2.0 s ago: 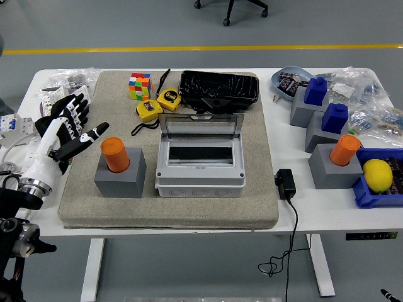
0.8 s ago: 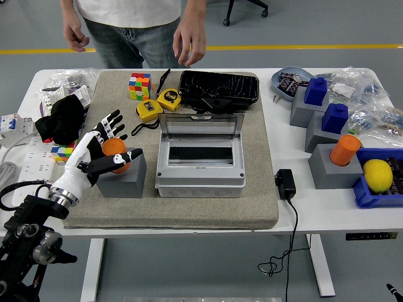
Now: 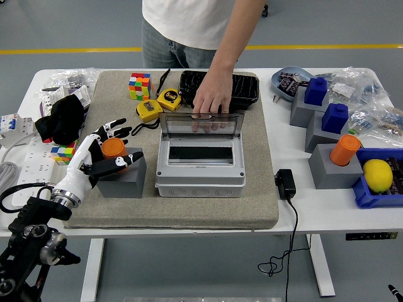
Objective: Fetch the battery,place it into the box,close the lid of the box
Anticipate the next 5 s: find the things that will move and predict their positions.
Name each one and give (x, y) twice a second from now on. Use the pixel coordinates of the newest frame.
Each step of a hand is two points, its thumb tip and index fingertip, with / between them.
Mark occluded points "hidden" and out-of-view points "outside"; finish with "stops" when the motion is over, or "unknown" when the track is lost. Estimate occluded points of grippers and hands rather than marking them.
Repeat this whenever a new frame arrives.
orange cylindrical battery: (115, 155) (115, 155) (111, 157) (109, 156) (104, 145) (100, 118) (150, 111) (201, 148) (210, 158) (205, 149) (205, 150)
left robot hand: (142, 154)/(125, 120) (141, 154)/(128, 135) (141, 152)/(126, 149) (140, 147)/(123, 151) (137, 134)/(119, 137) (139, 109)/(118, 111) (200, 118)/(172, 113) (248, 168)/(220, 143) (251, 179)/(224, 160) (244, 165)/(218, 151) (245, 166)/(219, 152)
right robot hand: (390, 286)/(402, 301) (391, 287)/(402, 301) (392, 285)/(402, 301) (393, 284)/(402, 301) (394, 283)/(402, 301) (395, 282)/(402, 301) (395, 281)/(402, 301) stops
human hand on the left: outside outside outside outside outside (143, 23)/(145, 29) (141, 29)/(144, 34) stops

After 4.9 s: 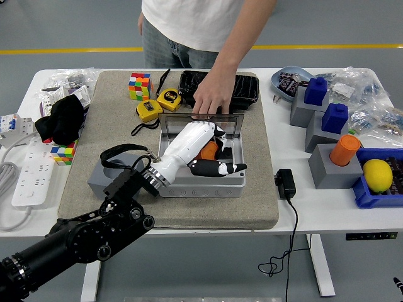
orange cylindrical battery: (206, 150) (204, 149) (195, 153) (187, 156) (184, 156) (182, 156) (181, 156) (203, 154) (212, 157) (215, 158) (215, 158)
left robot hand: (246, 167)/(220, 152) (245, 164)/(217, 151) (243, 163)/(222, 149) (243, 163)/(230, 145) (249, 175)/(241, 152) (263, 160)/(261, 140) (245, 112)/(247, 96) (247, 117)/(241, 87) (246, 122)/(237, 90) (239, 128)/(229, 99) (233, 137)/(224, 107)
human hand on the right: (195, 104)/(193, 130) (195, 104)/(193, 130) (195, 104)/(193, 130) (195, 104)/(193, 130) (197, 104)/(196, 127) (275, 125)/(276, 133) (170, 155)/(176, 173) (212, 154)/(217, 169) (202, 120)/(202, 137) (198, 108)/(194, 126) (196, 108)/(194, 127)
human hand on the left: (140, 30)/(144, 35) (140, 30)/(144, 35) (140, 30)/(144, 35) (139, 30)/(143, 35) (140, 30)/(144, 35) (145, 21)/(148, 28) outside outside (139, 31)/(142, 36) outside (134, 21)/(138, 28)

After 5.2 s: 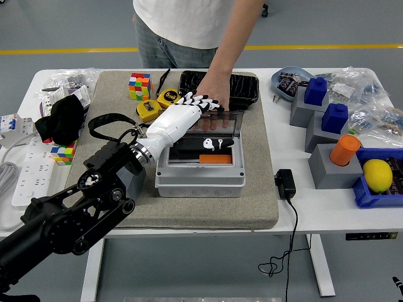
transparent box lid: (201, 124) (201, 135) (201, 149) stops
left robot hand: (233, 142)/(223, 109) (244, 173)/(235, 135) (244, 207)/(241, 169) (202, 142)/(200, 115) (117, 78)/(117, 59) (21, 78)/(2, 58) (37, 84)/(7, 64) (55, 96)/(18, 67) (62, 98)/(28, 70) stops
right robot hand: (394, 279)/(402, 301) (395, 279)/(402, 301) (395, 281)/(402, 301) (394, 280)/(402, 301) (393, 280)/(402, 301) (400, 277)/(402, 301) (399, 274)/(402, 301) outside (394, 300)/(402, 301) outside outside

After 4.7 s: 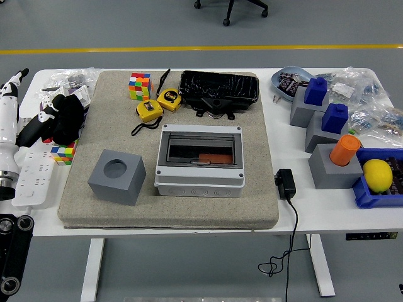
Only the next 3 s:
left robot hand: (61, 97)/(27, 70) (62, 96)/(30, 72) (62, 97)/(33, 74) stops

